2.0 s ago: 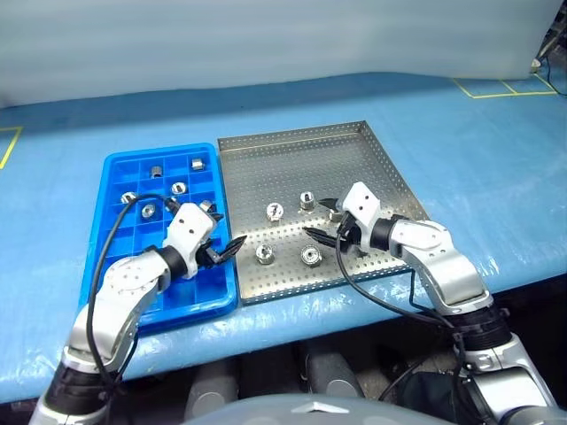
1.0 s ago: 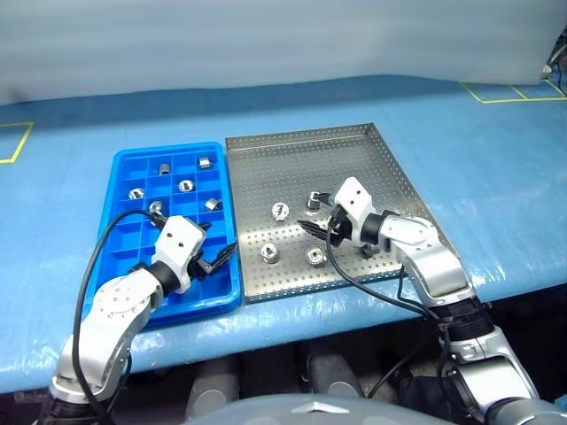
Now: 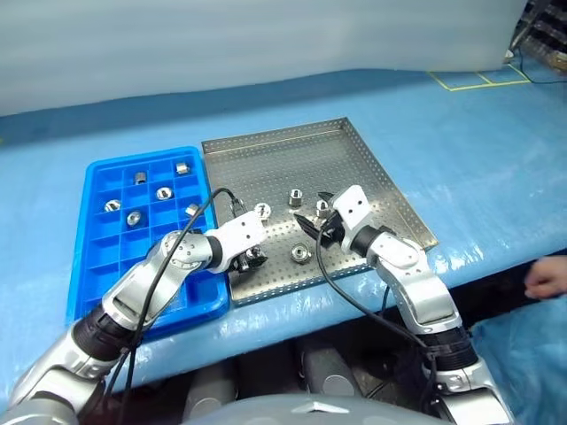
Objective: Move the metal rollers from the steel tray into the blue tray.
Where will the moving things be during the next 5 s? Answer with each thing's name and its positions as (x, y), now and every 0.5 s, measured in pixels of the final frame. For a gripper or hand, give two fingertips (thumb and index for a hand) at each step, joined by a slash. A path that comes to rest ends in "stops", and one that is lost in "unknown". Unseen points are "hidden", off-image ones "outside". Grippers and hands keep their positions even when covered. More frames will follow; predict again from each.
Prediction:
metal roller: (254, 255) hidden hidden hidden (235, 245) (236, 246) (235, 247) (234, 246) (232, 244) (231, 238) (232, 237)
metal roller: (262, 212) (247, 212) (239, 213) (236, 210) (242, 209) stops
metal roller: (296, 197) (280, 197) (272, 196) (269, 194) (274, 195) (281, 194) stops
metal roller: (300, 253) (286, 251) (279, 251) (278, 249) (283, 250) stops
metal roller: (322, 208) (307, 205) (298, 204) (296, 203) (302, 204) stops
left gripper: (251, 237)/(267, 258) (237, 248)/(252, 268) (232, 247)/(244, 267) (228, 241)/(244, 258) (220, 232)/(238, 245) (227, 234)/(243, 251) (230, 237)/(241, 254) (230, 238)/(239, 255) (229, 238)/(237, 249) (229, 232)/(238, 242) (231, 230)/(240, 240)
right gripper: (293, 213)/(317, 193) (294, 212)/(319, 192) (289, 209)/(314, 188) (287, 208)/(311, 186) (284, 210)/(308, 188) (282, 210)/(306, 189) (282, 210)/(306, 189) (282, 209)/(307, 188) (282, 208)/(306, 187) (280, 208)/(304, 186) (275, 209)/(298, 187)
hand on the right: (527, 293)/(528, 282) (474, 255)/(466, 247) (465, 250)/(455, 243) (465, 249)/(456, 242) (471, 252)/(464, 245) (478, 257)/(471, 249) stops

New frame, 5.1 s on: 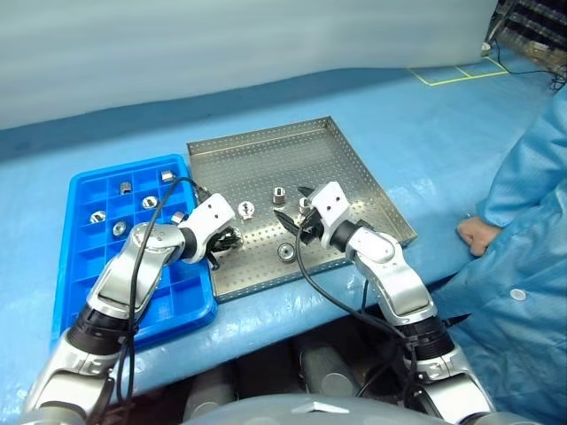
metal roller: (232, 237) (196, 221) (129, 224) hidden hidden (98, 255) (95, 258) (95, 257) (101, 253) (127, 236) (138, 228)
metal roller: (246, 211) (263, 208) (279, 207) (278, 207) (271, 207) (252, 207) (251, 209) (249, 209) (224, 211) (113, 242) (118, 276)
metal roller: (279, 196) (298, 196) (313, 197) (314, 197) (306, 196) (287, 194) (283, 194) (284, 194) (290, 194) (311, 197) (321, 198)
metal roller: (286, 251) (301, 252) hidden hidden (308, 253) (291, 252) (289, 252) (289, 252) (291, 251) hidden hidden
metal roller: (306, 206) hidden (342, 212) hidden hidden (314, 205) (310, 205) (310, 205) (316, 206) (338, 211) (346, 213)
left gripper: (231, 229)/(240, 239) (192, 215)/(201, 227) (122, 220)/(137, 224) (164, 203)/(185, 211) (236, 179)/(263, 194) (248, 191)/(268, 203) (247, 200)/(261, 212) (247, 201)/(260, 211) (220, 204)/(238, 214) (108, 234)/(131, 244) (112, 268)/(135, 274)
right gripper: (274, 210)/(297, 188) (245, 249)/(258, 216) (237, 250)/(250, 217) (245, 242)/(259, 211) (257, 233)/(274, 204) (266, 231)/(284, 204) (263, 231)/(284, 203) (262, 234)/(281, 206) (260, 249)/(277, 220) (234, 271)/(243, 235) (232, 271)/(242, 235)
hand on the right: (478, 254)/(470, 247) (499, 274)/(492, 266) (516, 291)/(509, 283) (516, 292)/(509, 283) (506, 283)/(499, 275) (482, 262)/(476, 253) (477, 258)/(472, 249) (479, 259)/(473, 251) (487, 265)/(480, 257) (510, 288)/(504, 279) (520, 297)/(514, 290)

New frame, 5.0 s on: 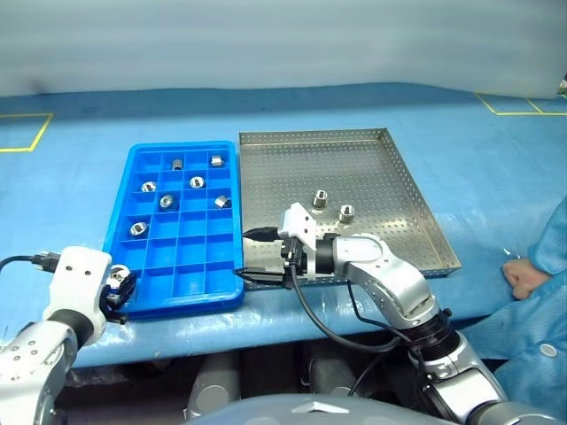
metal roller: (138, 228) (138, 228) (132, 232) (125, 236) (120, 240) (104, 252) (88, 264) (81, 268) (81, 268) (75, 274) (68, 280)
metal roller: (118, 276) hidden hidden hidden (112, 300) (100, 314) (87, 327) (81, 333) (81, 334) (77, 339) (72, 346)
metal roller: (321, 198) (321, 198) (316, 198) (309, 196) (304, 196) (290, 195) (276, 193) (271, 193) (270, 194) (268, 195) hidden
metal roller: hidden hidden hidden hidden (307, 253) (316, 251) (325, 248) (327, 247) (324, 248) (318, 248) (313, 247)
metal roller: (346, 213) (346, 213) hidden hidden hidden hidden (298, 203) (297, 203) (297, 203) (292, 203) (287, 203)
left gripper: (112, 268)/(135, 274) (113, 241)/(152, 251) (181, 221)/(210, 235) (222, 216)/(247, 233) (263, 213)/(283, 233) (275, 222)/(289, 238) (286, 230)/(295, 242) (289, 221)/(299, 230) (271, 193)/(286, 199) (262, 187)/(277, 192) (261, 186)/(279, 191)
right gripper: (232, 271)/(242, 235) (238, 259)/(251, 225) (260, 247)/(275, 219) (275, 245)/(294, 220) (296, 230)/(321, 211) (296, 231)/(320, 209) (296, 231)/(320, 207) (298, 226)/(323, 203) (302, 218)/(328, 196) stops
hand on the right: (520, 297)/(514, 290) (520, 297)/(514, 290) (514, 291)/(508, 283) (507, 283)/(501, 275) (501, 277)/(495, 268) (485, 263)/(479, 255) (469, 250)/(463, 242) (462, 244)/(456, 236) (462, 244)/(456, 236) (456, 240)/(450, 232) (449, 234)/(444, 226)

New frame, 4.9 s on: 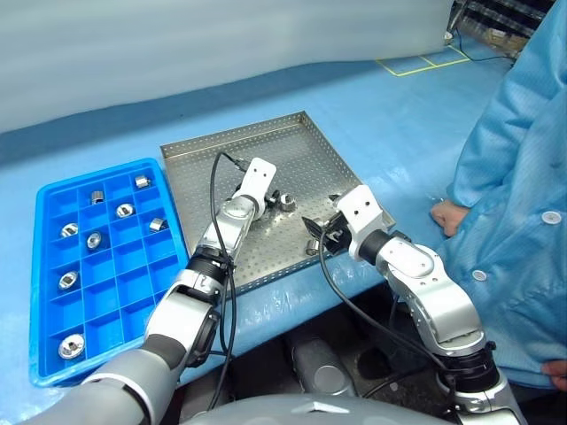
metal roller: (68, 280) (67, 281) hidden hidden hidden (120, 239) (119, 240) (122, 238) (126, 236) (140, 227) (141, 227)
metal roller: (72, 346) (71, 347) (80, 334) (99, 314) (113, 300) hidden hidden hidden hidden hidden hidden
metal roller: hidden (265, 189) (190, 210) (144, 237) (144, 263) hidden hidden hidden (152, 261) (164, 254) (167, 251)
metal roller: (314, 247) (313, 247) hidden hidden hidden (298, 216) (296, 221) (295, 221) (245, 208) (202, 213) (198, 222)
metal roller: (287, 203) (286, 202) (301, 203) hidden (333, 209) hidden hidden (334, 209) (337, 210) (350, 214) (353, 215)
left gripper: (261, 188)/(279, 192) (260, 182)/(280, 185) (186, 204)/(207, 208) (139, 230)/(160, 235) (148, 244)/(171, 249) (193, 217)/(221, 233) (206, 220)/(233, 237) (197, 229)/(224, 244) (156, 238)/(189, 249) (140, 252)/(175, 262) (158, 247)/(192, 257)
right gripper: (302, 217)/(329, 197) (298, 218)/(324, 197) (272, 232)/(294, 205) (256, 242)/(274, 212) (258, 239)/(278, 210) (274, 229)/(296, 206) (272, 224)/(294, 205) (279, 226)/(297, 211) (231, 215)/(248, 197) (189, 222)/(204, 201) (209, 224)/(225, 204)
hand on the right: (449, 235)/(444, 227) (448, 234)/(443, 226) (408, 222)/(402, 218) (370, 227)/(363, 224) (339, 230)/(330, 220) (329, 213)/(313, 205) (438, 197)/(424, 191) (501, 231)/(484, 229) (521, 240)/(503, 241) (510, 233)/(490, 231) (404, 213)/(381, 205)

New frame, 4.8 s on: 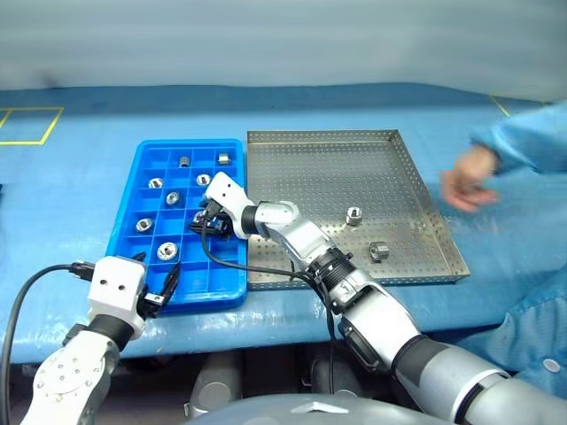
metal roller: (144, 225) (137, 229) (127, 235) (120, 239) (121, 239) hidden (135, 229) (140, 226) (145, 224) (143, 226) (138, 228)
metal roller: (167, 251) hidden hidden (147, 263) (147, 263) hidden (159, 256) (164, 252) (168, 251) hidden hidden
metal roller: (201, 220) (193, 225) (212, 218) (258, 217) (273, 235) (273, 234) hidden hidden hidden (287, 238) (282, 237)
metal roller: (353, 215) hidden hidden (330, 211) (330, 212) (288, 207) (218, 209) (200, 222) (201, 217) (196, 225) (209, 205)
left gripper: (144, 253)/(180, 262) (178, 237)/(209, 249) (203, 225)/(232, 239) (209, 225)/(237, 239) (207, 227)/(235, 241) (172, 225)/(202, 234) (137, 240)/(169, 247) (132, 257)/(166, 263) (141, 249)/(175, 258) (168, 239)/(201, 251) (177, 235)/(208, 249)
right gripper: (189, 227)/(203, 207) (239, 221)/(257, 200) (286, 216)/(306, 197) (313, 213)/(331, 200) (318, 214)/(334, 204) (271, 209)/(286, 195) (199, 214)/(214, 195) (185, 229)/(197, 211) (188, 222)/(203, 204) (238, 218)/(254, 194) (255, 229)/(272, 209)
hand on the right: (474, 209)/(449, 200) (298, 218)/(280, 213) (215, 216)/(203, 212) (304, 190)/(294, 186) (451, 212)/(435, 207) (514, 259)/(497, 250) (527, 270)/(509, 262) (538, 282)/(519, 272) (541, 287)/(523, 276) (426, 202)/(413, 195) (315, 186)/(305, 180)

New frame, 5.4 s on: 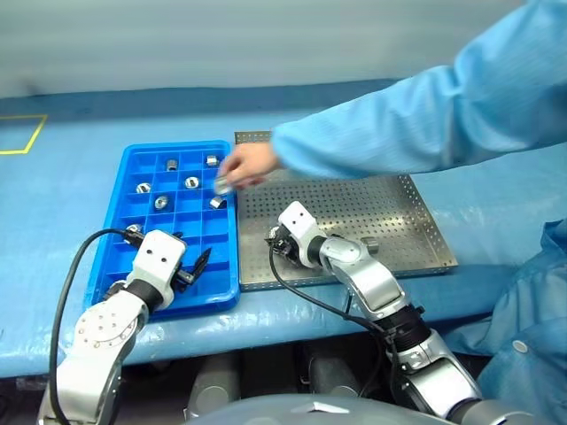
metal roller: (133, 230) (133, 230) (141, 226) (145, 223) (139, 227) (132, 232) (127, 235) (126, 235) hidden (134, 230) (136, 228)
metal roller: hidden hidden (166, 251) (168, 250) (164, 253) (157, 257) (152, 260) (152, 260) (154, 258) (159, 255) (160, 254)
metal roller: (277, 236) (227, 212) (203, 213) (200, 219) (194, 223) (187, 228) (182, 230) (180, 231) (182, 230) (186, 227) (188, 227)
metal roller: (222, 185) (339, 194) (361, 200) (366, 202) hidden hidden hidden hidden (210, 222) (172, 275) (190, 283)
left gripper: (182, 233)/(211, 248) (163, 243)/(194, 254) (158, 250)/(190, 261) (168, 244)/(199, 256) (183, 239)/(212, 252) (197, 235)/(225, 249) (203, 231)/(230, 247) (174, 225)/(205, 239) (130, 226)/(164, 236) (123, 238)/(155, 246) (131, 236)/(163, 244)
right gripper: (265, 240)/(282, 224) (214, 220)/(231, 202) (193, 222)/(207, 203) (186, 206)/(204, 181) (235, 201)/(259, 182) (298, 200)/(327, 190) (338, 199)/(366, 195) (296, 198)/(317, 190) (197, 231)/(217, 212) (154, 279)/(171, 250) (158, 267)/(175, 234)
hand on the right: (226, 182)/(219, 175) (357, 185)/(342, 180) (486, 271)/(484, 254) (517, 297)/(517, 275) (511, 291)/(511, 269) (504, 282)/(504, 261) (499, 276)/(499, 256) (499, 277)/(499, 256) (502, 281)/(502, 260) (506, 285)/(505, 264) (508, 288)/(507, 267)

